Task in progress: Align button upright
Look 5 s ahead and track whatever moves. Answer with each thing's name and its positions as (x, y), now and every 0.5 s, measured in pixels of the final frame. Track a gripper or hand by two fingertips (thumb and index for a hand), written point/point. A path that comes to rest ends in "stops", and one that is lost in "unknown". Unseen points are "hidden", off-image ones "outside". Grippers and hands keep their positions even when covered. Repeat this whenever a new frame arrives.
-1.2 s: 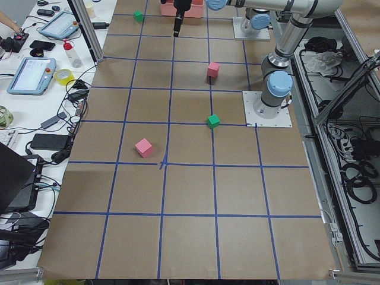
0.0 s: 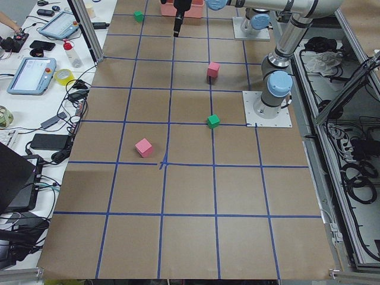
robot's right gripper: outside outside outside outside outside outside outside outside outside outside (187, 3)/outside

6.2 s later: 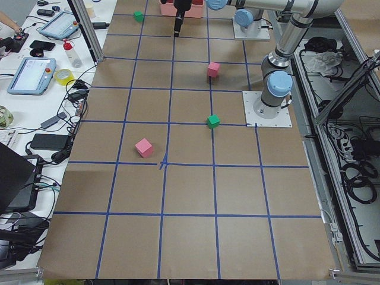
robot's right gripper: (189, 7)/(191, 1) (190, 7)/(191, 3) (189, 2)/outside outside outside outside outside (180, 3)/outside (179, 12)/(180, 8) (176, 23)/(178, 19) (176, 33)/(177, 29)

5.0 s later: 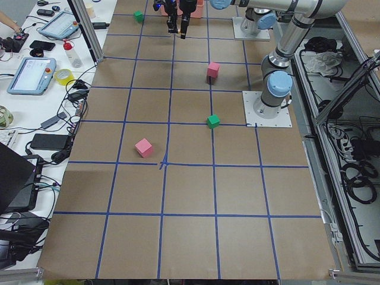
yellow-capped push button: (174, 31) (173, 39) (173, 44) (172, 48) (170, 52) (168, 56) (166, 59) (164, 61) stops
robot's right gripper: (176, 33)/(177, 29) (174, 41)/(177, 37) (173, 48)/(175, 45) (173, 50)/(176, 46) (172, 53)/(174, 50) (169, 58)/(171, 55) (165, 62)/(168, 59) (164, 63)/(167, 60) (164, 63)/(167, 58) (163, 61)/(167, 54) (167, 54)/(170, 46)

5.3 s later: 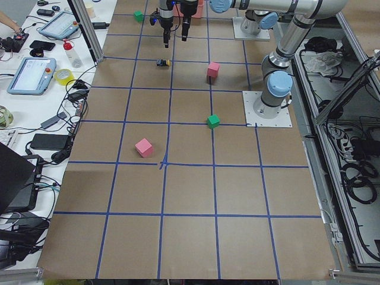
yellow-capped push button: (163, 62) (163, 62) (163, 62) (163, 62) (163, 62) (163, 62) (163, 62) (163, 60) (162, 56) (161, 53) hidden
operator's hand: (21, 30)/(21, 33) (21, 30)/(21, 33) (21, 30)/(21, 33) (21, 30)/(21, 33) (21, 30)/(21, 33) (21, 30)/(21, 33) (21, 30)/(21, 33) (21, 30)/(21, 33) (21, 30)/(21, 33) (20, 30)/(20, 33) (14, 34)/(14, 35)
robot's left gripper: (184, 41)/(186, 30) (180, 51)/(182, 40) (179, 58)/(179, 47) (174, 60)/(175, 49) (172, 65)/(173, 54) (168, 67)/(170, 56) (167, 66)/(169, 58) (167, 64)/(168, 60) (165, 60)/(166, 55) (166, 53)/(166, 48) (180, 49)/(178, 44)
robot's right gripper: (169, 48)/(170, 41) (172, 31)/(173, 23) (177, 18)/(178, 11) (182, 7)/outside (181, 0)/outside outside stops

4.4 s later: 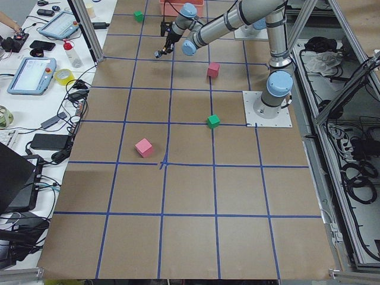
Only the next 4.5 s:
yellow-capped push button: (161, 53) hidden hidden hidden hidden hidden hidden (174, 55) stops
operator's hand: (21, 30)/(21, 33) (15, 33)/(15, 35) (8, 37)/(9, 36) (2, 40)/(3, 38) (3, 40)/(5, 38) (3, 40)/(5, 38) (2, 40)/(4, 38) stops
robot's left gripper: (165, 54)/(165, 49) (178, 50)/(177, 45) (181, 45)/(179, 40) (178, 52)/(175, 47) (179, 53)/(175, 49) (178, 54)/(171, 43) (178, 43)/(173, 30) (182, 35)/(184, 23) (181, 36)/(184, 24) (179, 38)/(182, 25)

